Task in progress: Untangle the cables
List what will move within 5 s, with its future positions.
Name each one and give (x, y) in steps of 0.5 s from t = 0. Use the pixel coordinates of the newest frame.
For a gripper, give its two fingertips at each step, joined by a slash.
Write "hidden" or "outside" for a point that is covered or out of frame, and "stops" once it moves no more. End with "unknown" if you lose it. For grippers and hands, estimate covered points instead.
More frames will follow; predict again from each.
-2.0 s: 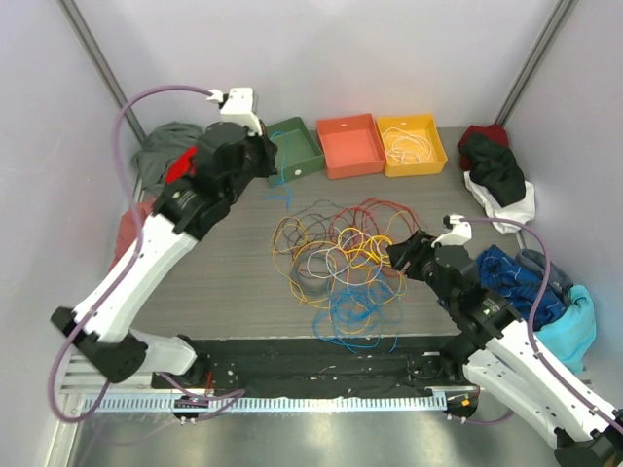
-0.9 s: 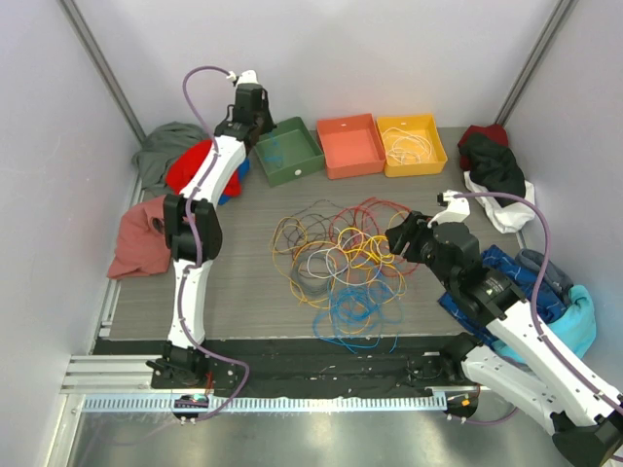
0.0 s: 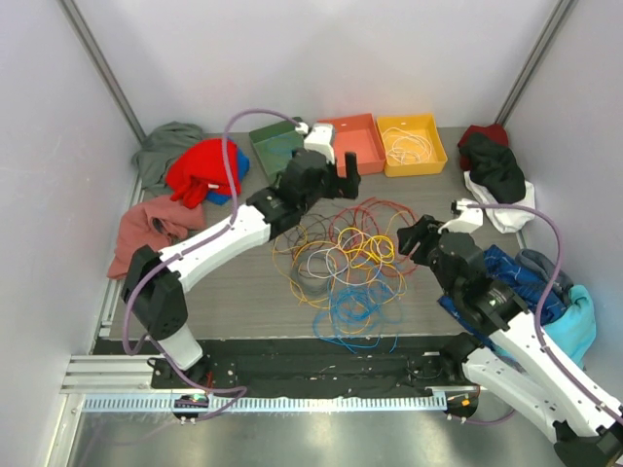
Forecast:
blue cable: (355, 306) (355, 306) (355, 306) (357, 306) (359, 307) (358, 301) (355, 280) (342, 228) (324, 180) (320, 169) (316, 168)
blue cable: (350, 315) (350, 315) (351, 315) (352, 317) (353, 318) (353, 318) (350, 317) (342, 312) (336, 307) stops
robot's left gripper: (322, 173)/(357, 176) (332, 258)/(361, 265) (342, 270)/(369, 280) (365, 275)/(390, 283) (373, 278)/(389, 283) (367, 288)/(372, 290) (361, 238)/(362, 238) (325, 156)/(326, 157) (303, 83)/(304, 83) (304, 75)/(305, 75) (294, 72)/(295, 72)
robot's right gripper: (400, 230)/(420, 235) (410, 237)/(429, 243) (409, 242)/(428, 248) (410, 242)/(429, 249) (411, 243)/(431, 249) (412, 243)/(431, 249) (412, 243)/(431, 249) (402, 243)/(421, 247) (392, 242)/(410, 246) (358, 242)/(376, 244) (324, 254)/(342, 252)

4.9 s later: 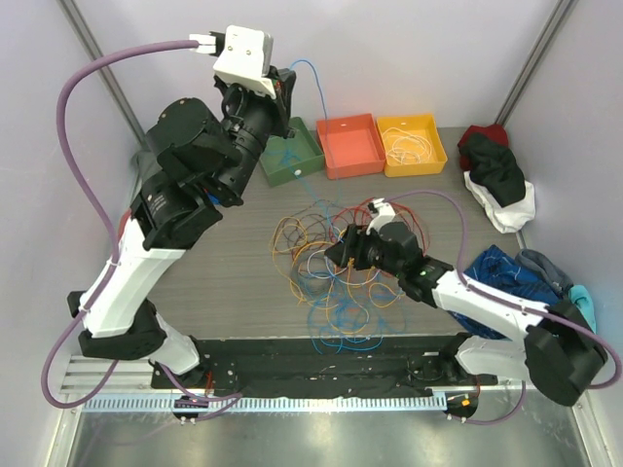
blue cable: (316, 167) (313, 173) (324, 172) (352, 202) (361, 219) (361, 224) (357, 226) (353, 228) (341, 197) (316, 124) (296, 72)
robot's left gripper: (295, 72)/(295, 72) (292, 82)/(293, 82) (268, 128)/(269, 128) (309, 192)/(310, 193) (333, 205)/(341, 210) (330, 216)/(354, 231) (338, 226)/(363, 241) (341, 225)/(342, 226) (325, 186)/(326, 186) (294, 99)/(295, 99) (279, 17)/(280, 17)
robot's right gripper: (327, 251)/(345, 250) (319, 246)/(336, 245) (357, 205)/(357, 205) (362, 178)/(363, 178) (353, 186)/(353, 186) (347, 195)/(348, 195) (339, 201)/(339, 201) (344, 212)/(365, 213) (374, 249)/(399, 250) (377, 253)/(399, 254) (367, 247)/(388, 248)

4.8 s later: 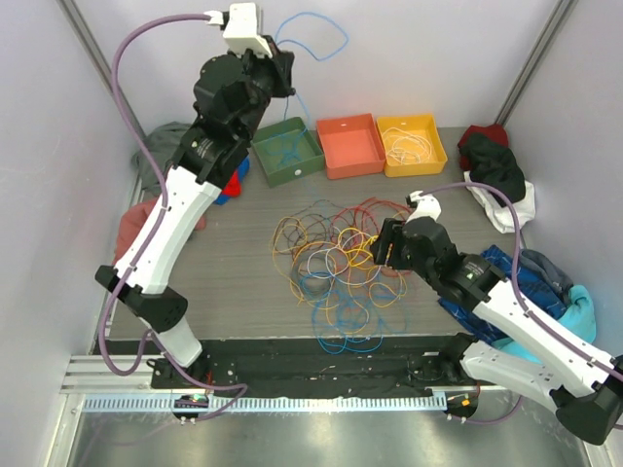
blue cable: (304, 88) (287, 56) (278, 58) (275, 80) (293, 128) (299, 158) (299, 176) stops
robot's left gripper: (291, 53)/(292, 53) outside outside outside (272, 72)/(273, 72) (279, 107)/(280, 107) (268, 137)/(269, 137) (263, 123)/(264, 123) (254, 142)/(281, 139) (249, 112)/(283, 108) (309, 194)/(335, 196)
robot's right gripper: (372, 247)/(394, 248) (363, 246)/(383, 246) (364, 255)/(383, 255) (355, 261)/(374, 261) (355, 258)/(374, 257) (356, 257)/(375, 256) (356, 255)/(375, 255) (354, 255)/(372, 255) (352, 252)/(371, 252) (354, 248)/(372, 247) (365, 237)/(384, 237)

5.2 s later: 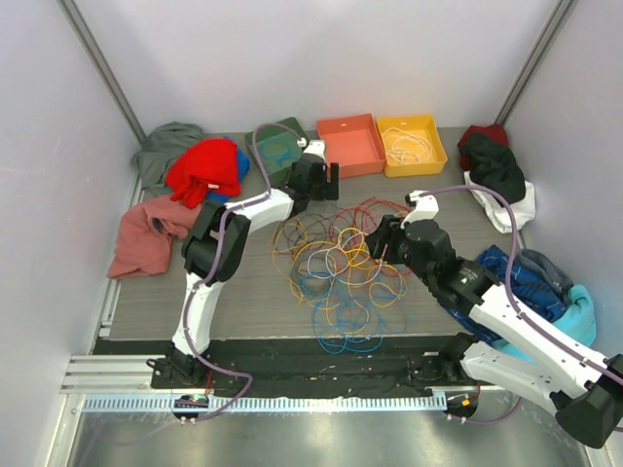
blue cable: (294, 176) (294, 176) (292, 173) (285, 157) (280, 151) stops
robot's left gripper: (312, 188)/(336, 189) (315, 192)/(331, 193) (317, 197)/(317, 197) (298, 129)/(299, 129) (282, 110)/(283, 110) (267, 134)/(296, 129) (267, 119)/(302, 114) (342, 218)/(375, 224) (365, 282)/(391, 295) (337, 288)/(363, 302) (337, 301)/(349, 307)
robot's right gripper: (367, 238)/(387, 238) (369, 239)/(389, 239) (370, 239)/(390, 238) (374, 237)/(394, 237) (373, 240)/(394, 239) (372, 238)/(393, 238) (378, 232)/(397, 234) (411, 228)/(431, 233) (411, 234)/(431, 240) (409, 240)/(428, 246) (407, 242)/(426, 248)

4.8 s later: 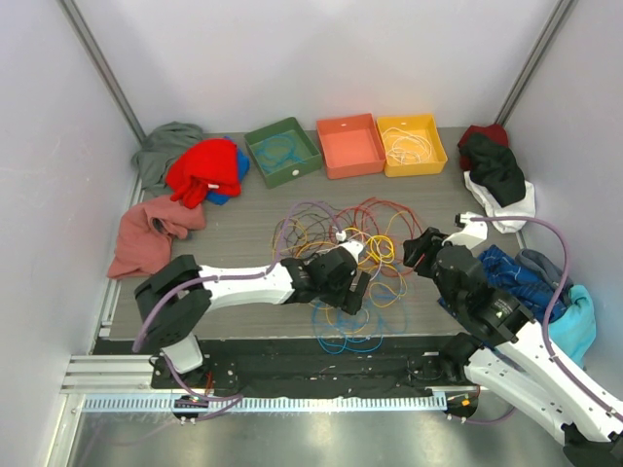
blue cable: (334, 305) (335, 305) (335, 302) (335, 302) (335, 302) (335, 302) (333, 286) (324, 244) (307, 205) (296, 187) (301, 186)
robot's left gripper: (333, 293)/(359, 306) (339, 295)/(341, 296) (326, 220)/(329, 222) (324, 281)/(344, 294) (341, 297)/(359, 308) (353, 303)/(356, 305) (353, 266)/(353, 266) (324, 179)/(325, 180) (308, 80)/(309, 81) (315, 59)/(316, 60) (327, 69)/(328, 69)
robot's right gripper: (406, 242)/(425, 248) (406, 243)/(425, 248) (392, 244)/(410, 249) (388, 245)/(407, 248) (393, 246)/(412, 249) (395, 247)/(414, 250) (396, 247)/(415, 250) (395, 246)/(414, 249) (386, 245)/(404, 247) (340, 249)/(356, 246) (306, 259)/(321, 252)

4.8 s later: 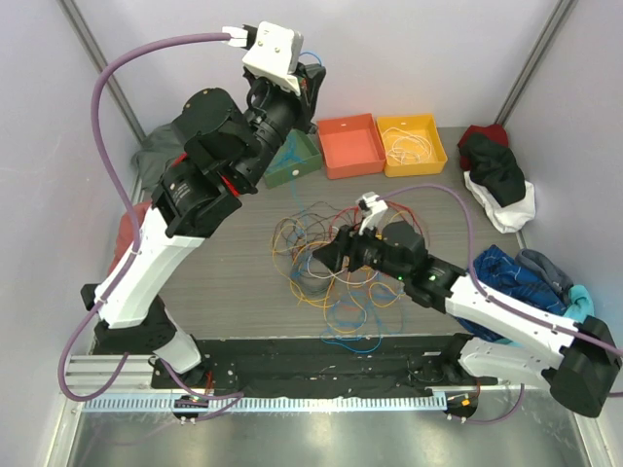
blue cable: (300, 185) (303, 186) (319, 184) (353, 183) (405, 214) (396, 225) (392, 229) (390, 231) (349, 173) (291, 94) (283, 93)
robot's left gripper: (325, 68)/(326, 68) (329, 70)/(330, 70) (332, 80)/(333, 80) (299, 73)/(300, 73) (322, 175)/(323, 175) (349, 187)/(359, 194) (374, 208)/(382, 222) (383, 224)/(383, 224) (345, 164)/(346, 164) (295, 50)/(296, 50) (273, 47)/(273, 47)
robot's right gripper: (315, 251)/(331, 244) (305, 260)/(322, 254) (311, 253)/(311, 253) (395, 190)/(396, 190) (415, 189)/(416, 189) (395, 204)/(395, 204) (386, 205)/(387, 205) (384, 205)/(385, 205) (401, 222)/(402, 222) (413, 226)/(414, 226) (410, 230)/(410, 230)

